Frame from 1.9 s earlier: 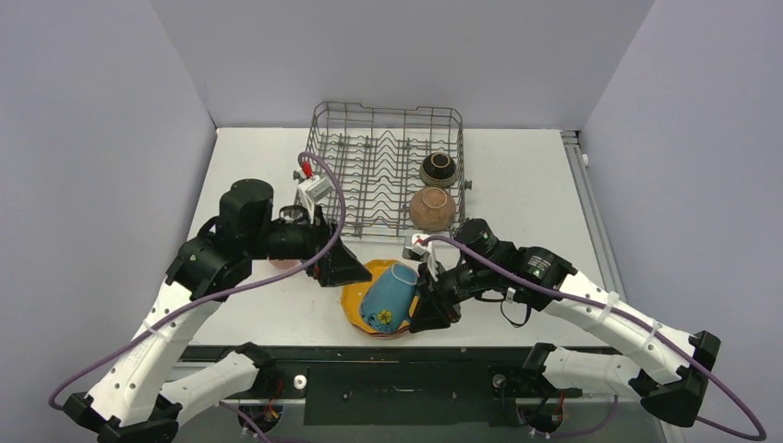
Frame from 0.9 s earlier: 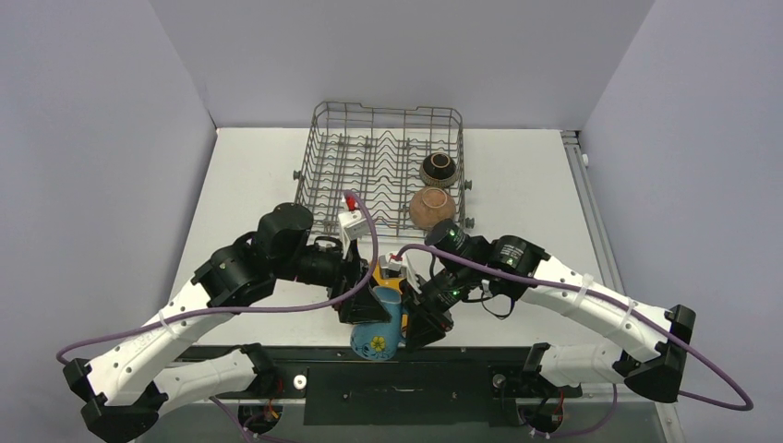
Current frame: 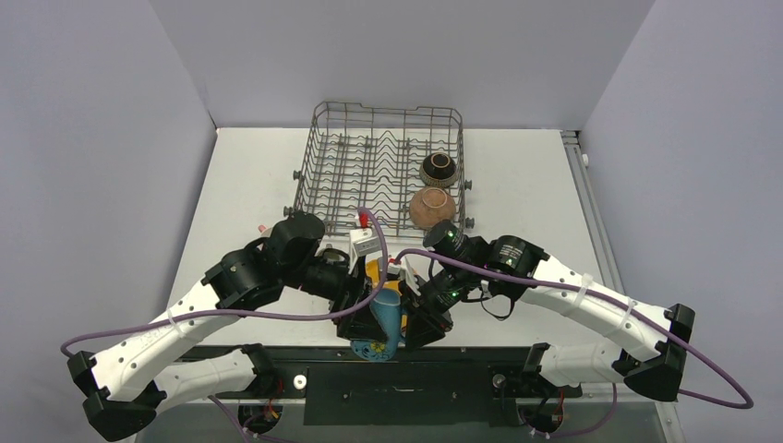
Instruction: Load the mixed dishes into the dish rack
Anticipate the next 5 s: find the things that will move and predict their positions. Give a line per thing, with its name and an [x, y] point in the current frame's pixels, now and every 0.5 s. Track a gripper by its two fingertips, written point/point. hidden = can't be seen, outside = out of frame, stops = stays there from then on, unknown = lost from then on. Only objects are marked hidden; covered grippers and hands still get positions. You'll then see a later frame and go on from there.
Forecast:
blue flowered mug: [377, 324] [380, 318] [383, 312] [385, 306] [373, 255] [363, 211] [354, 171] [346, 143] [344, 138] hidden hidden
robot's left gripper: [382, 309]/[389, 338] [385, 311]/[390, 334] [387, 307]/[393, 329] [383, 293]/[396, 312] [362, 236]/[387, 248] [342, 192]/[371, 198] [338, 147]/[366, 150] [329, 132]/[355, 134] [327, 121]/[353, 122] [326, 130]/[350, 131] [326, 131]/[350, 132]
robot's right gripper: [407, 349]/[406, 343] [408, 349]/[407, 344] [412, 347]/[409, 329] [428, 318]/[431, 296] [436, 293]/[445, 275] [440, 284]/[450, 269] [440, 274]/[451, 262] [443, 269]/[454, 257] [437, 262]/[449, 252] [433, 256]/[446, 248] [431, 251]/[444, 244]

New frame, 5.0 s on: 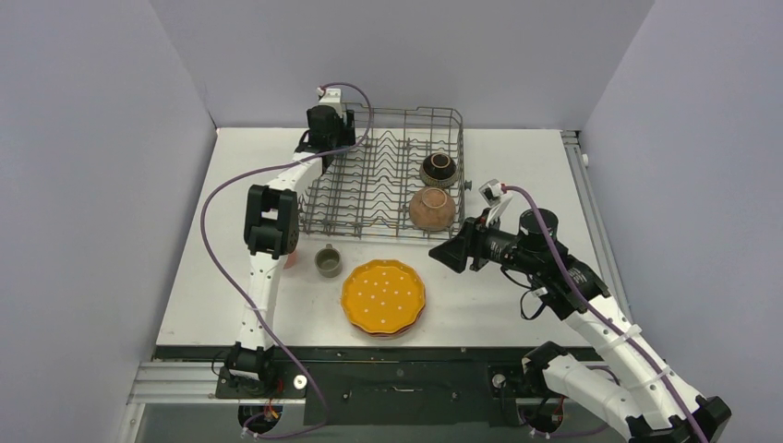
pink mug: [278, 247] [278, 247] [278, 247] [278, 247] [278, 247] [278, 247] [278, 247] [278, 247] [280, 244] [283, 244] [298, 245]
robot's left gripper: [326, 131]/[350, 132] [323, 134]/[353, 137] [314, 117]/[346, 120] [298, 97]/[334, 100] [274, 120]/[314, 122] [247, 185]/[288, 182] [241, 235]/[271, 228] [251, 244]/[270, 238] [260, 243]/[265, 242] [264, 241]/[266, 241] [276, 241]/[279, 241]
robot's right gripper: [431, 251]/[443, 244] [429, 251]/[441, 243] [431, 249]/[443, 241] [444, 246]/[458, 236] [440, 244]/[456, 237] [414, 249]/[432, 240] [402, 260]/[420, 249] [400, 263]/[418, 253] [399, 269]/[416, 258] [396, 273]/[413, 262] [392, 273]/[409, 261]

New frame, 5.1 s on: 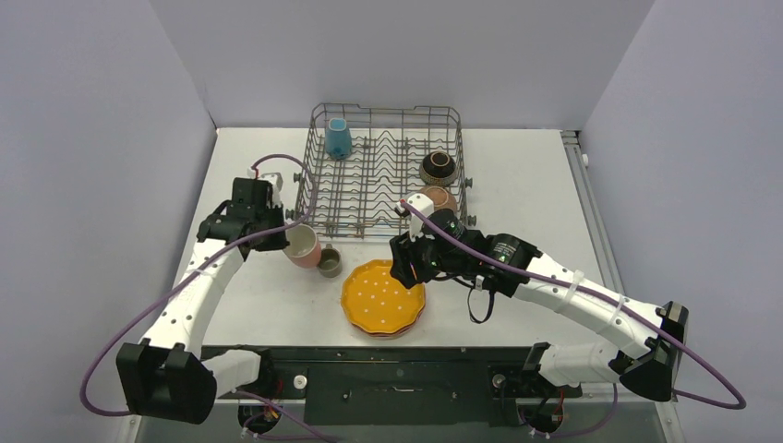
pink mug: [302, 246] [334, 257] [354, 265] [370, 269] [381, 270] [383, 268] [387, 272] [397, 275] [407, 265] [414, 248] [417, 229]
robot's left gripper: [284, 242]/[286, 242] [321, 247]/[323, 247] [338, 255]/[340, 256] [356, 258]/[358, 259] [367, 258]/[369, 259] [368, 256]/[371, 257] [365, 249]/[384, 258] [361, 235]/[383, 244] [354, 233]/[382, 239] [357, 234]/[388, 238] [367, 226]/[391, 226]
robot's right gripper: [392, 273]/[409, 261] [390, 272]/[407, 260] [381, 265]/[400, 257] [376, 263]/[395, 256] [383, 258]/[398, 253] [389, 255]/[396, 253] [396, 257]/[401, 255] [409, 270]/[414, 269] [424, 258]/[428, 258] [433, 246]/[436, 246] [436, 230]/[438, 232]

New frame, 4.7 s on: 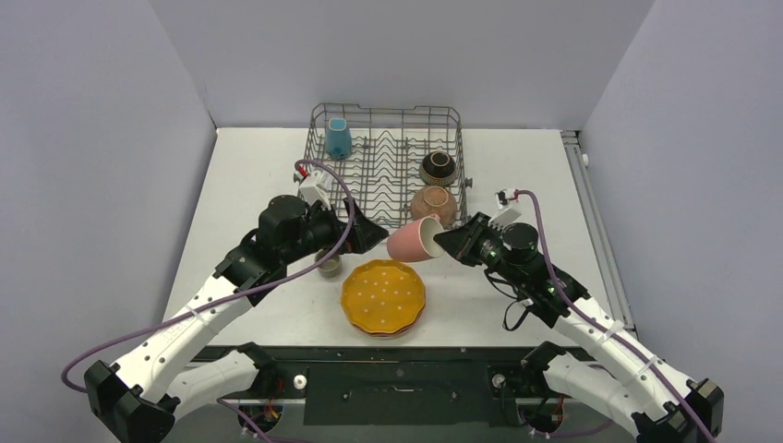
pink mug: [416, 240] [418, 220] [420, 203] [419, 196] [402, 199] [397, 198] [397, 197] [396, 200] [396, 201] [398, 203] [391, 196]
robot's left gripper: [359, 230]/[387, 231] [372, 222]/[391, 220] [384, 215]/[392, 210] [392, 205]/[391, 199] [394, 204]/[392, 197] [398, 203]/[394, 194] [400, 200]/[396, 191] [402, 201]/[399, 192] [402, 201]/[400, 193] [402, 202]/[401, 196] [395, 198]/[397, 192]
robot's right gripper: [436, 236]/[439, 237] [438, 219]/[440, 220] [444, 200]/[443, 201] [437, 195]/[437, 196] [421, 197]/[421, 198] [415, 195]/[415, 196] [416, 195]/[415, 196] [414, 198]/[413, 198] [414, 197]/[414, 198] [420, 196]/[419, 197] [434, 199]/[433, 201]

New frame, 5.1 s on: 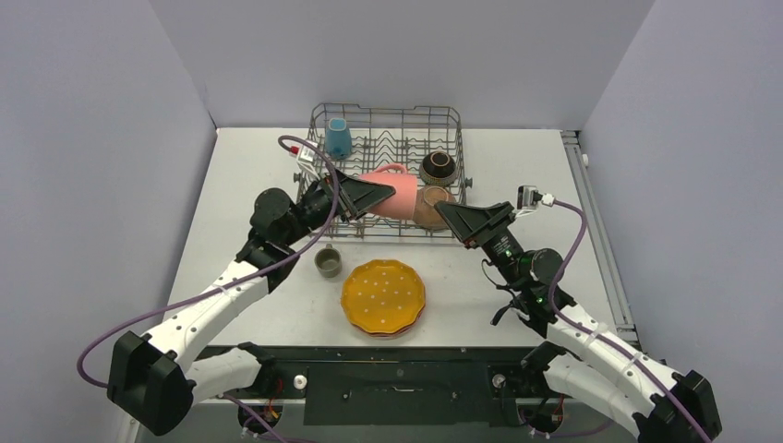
pink mug: [388, 193] [364, 175] [355, 165] [346, 166] [340, 165] stops
robot's left gripper: [388, 193]/[393, 187] [359, 177]/[371, 170] [343, 166]/[362, 162] [331, 166]/[355, 163] [326, 163]/[352, 161] [318, 156]/[345, 155] [315, 162]/[342, 160] [317, 152]/[343, 151] [320, 158]/[345, 158] stops
robot's right gripper: [439, 201]/[438, 201] [453, 210]/[454, 210] [458, 222]/[464, 222] [466, 234]/[476, 232] stops

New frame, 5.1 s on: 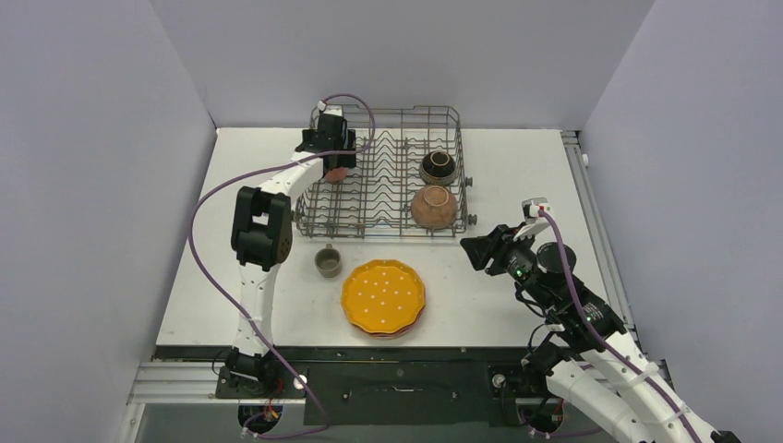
robot's left gripper: [317, 161]/[346, 161] [313, 154]/[346, 153] [312, 149]/[346, 149] [306, 138]/[343, 136] [293, 162]/[333, 161] [292, 221]/[329, 217] [301, 245]/[328, 240] [307, 256]/[325, 252] [314, 260]/[322, 258] [318, 261]/[320, 261] [318, 255]/[320, 254]
robot's right gripper: [463, 239]/[476, 237] [464, 242]/[477, 240] [470, 244]/[484, 242] [477, 246]/[491, 244] [479, 248]/[494, 246] [477, 251]/[491, 250] [473, 254]/[486, 252] [469, 256]/[481, 255] [465, 259]/[477, 257] [460, 262]/[472, 260] [454, 260]/[467, 258]

